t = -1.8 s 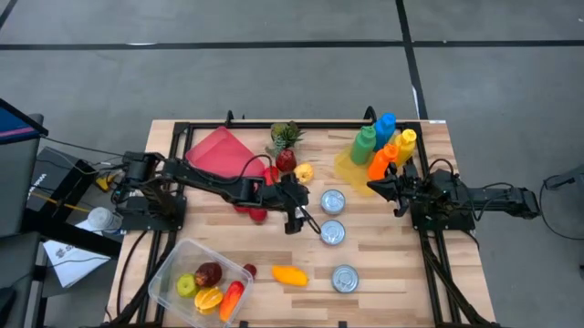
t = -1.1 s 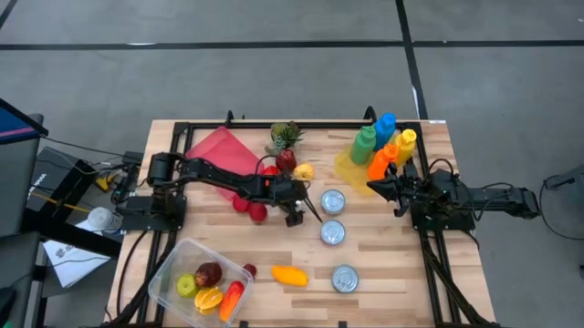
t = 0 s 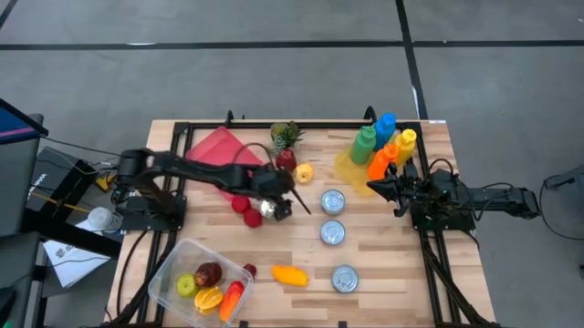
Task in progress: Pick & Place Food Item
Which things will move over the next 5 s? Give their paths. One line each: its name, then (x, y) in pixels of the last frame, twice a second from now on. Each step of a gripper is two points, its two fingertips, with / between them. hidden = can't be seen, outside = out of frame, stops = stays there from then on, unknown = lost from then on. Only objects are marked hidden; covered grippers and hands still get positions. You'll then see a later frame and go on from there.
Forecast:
silver tin can: (268, 209) (272, 208) (274, 210) (276, 213) (279, 215) (279, 216) (278, 213) (279, 211) (277, 202) (278, 200) hidden
robot's left gripper: (285, 184)/(292, 201) (259, 193)/(271, 210) (261, 199)/(272, 215) (268, 205)/(274, 212) (273, 208)/(274, 208) (270, 205)/(270, 205) (272, 201)/(272, 201) (273, 200)/(273, 200) (276, 198)/(276, 198) (291, 200)/(292, 205) (293, 208)/(294, 223)

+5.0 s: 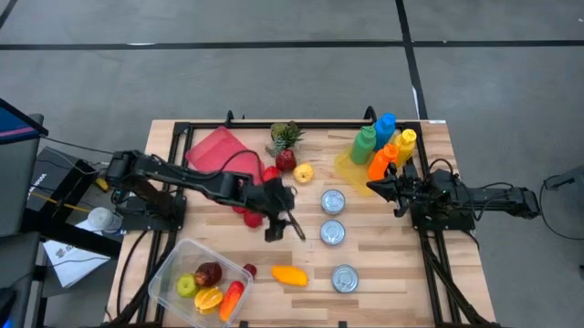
silver tin can: hidden hidden hidden hidden hidden hidden (282, 221) hidden hidden hidden (266, 209)
robot's left gripper: (293, 208)/(294, 223) (280, 205)/(286, 217) (282, 205)/(290, 215) (276, 211)/(283, 220) (279, 218)/(279, 218) (282, 212)/(282, 212) (283, 204)/(283, 204) (282, 223)/(284, 237) (277, 212)/(289, 234) (274, 221)/(280, 229) (279, 218)/(286, 226)

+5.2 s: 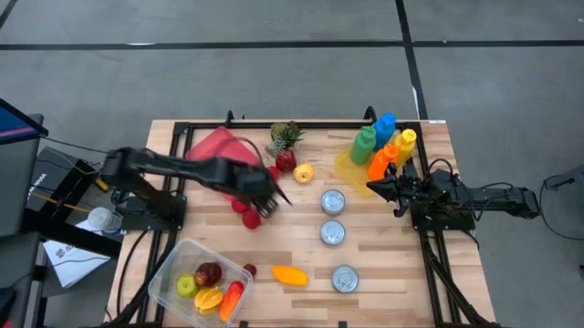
silver tin can: (266, 209) hidden hidden hidden hidden hidden (213, 166) stops
robot's left gripper: (257, 193)/(266, 200) (210, 163)/(219, 168) (208, 162)/(215, 169) (207, 158)/(214, 165) (201, 161)/(208, 168) (199, 164)/(214, 178) (216, 154)/(232, 164) (263, 184)/(264, 204) (266, 206)/(266, 226) (255, 211)/(254, 230) (250, 214)/(249, 232)

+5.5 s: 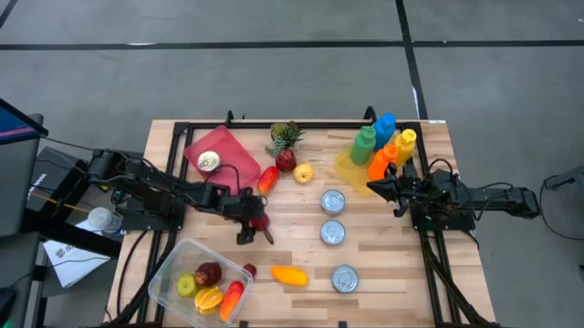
large red apple: (260, 221) (258, 207) (255, 192) (253, 178) (230, 221) (206, 264) (195, 271) (200, 288) (214, 287) (222, 285) (226, 275)
robot's left gripper: (262, 213)/(262, 230) (283, 209)/(284, 226) (287, 188)/(288, 206) (259, 170)/(254, 184) (248, 229)/(242, 237) (209, 268)/(209, 277) (194, 262)/(196, 276) (202, 287)/(199, 305) (217, 279)/(216, 298) (218, 275)/(223, 290) (240, 254)/(237, 255)

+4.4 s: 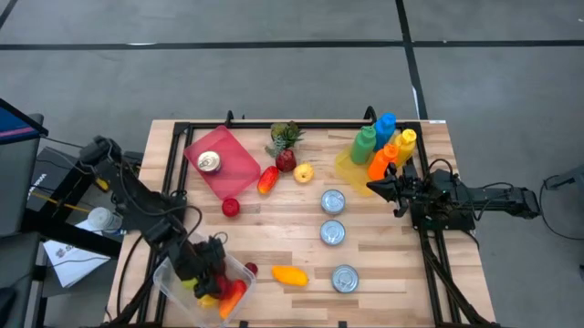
blue-topped tin can: (332, 232) (332, 232) (332, 232) (332, 232) (332, 232) (328, 232) (322, 232) hidden (291, 227) stops
large red apple: (221, 287) (225, 277) stops
robot's left gripper: (218, 277)/(222, 293) (224, 277)/(226, 281) (276, 162)/(280, 178) (318, 191)/(322, 213) (336, 208)/(338, 230) (338, 225)/(339, 247) (325, 226)/(326, 246) (293, 220)/(297, 239) (286, 197)/(296, 214) (289, 208)/(296, 223) (290, 213)/(294, 220)

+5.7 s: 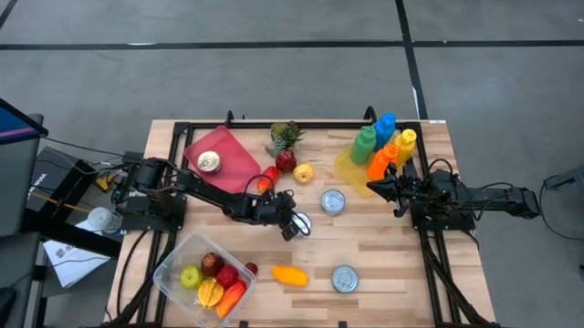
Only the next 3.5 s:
blue-topped tin can: (298, 225) (289, 222) (280, 213) (265, 197) (249, 180) (234, 164) hidden hidden
robot's left gripper: (291, 216)/(291, 216) (284, 209)/(284, 209) (276, 202)/(276, 202) (257, 183)/(257, 183) (229, 156)/(229, 156) (232, 156)/(232, 156) (235, 153)/(235, 153) (278, 151)/(278, 152)

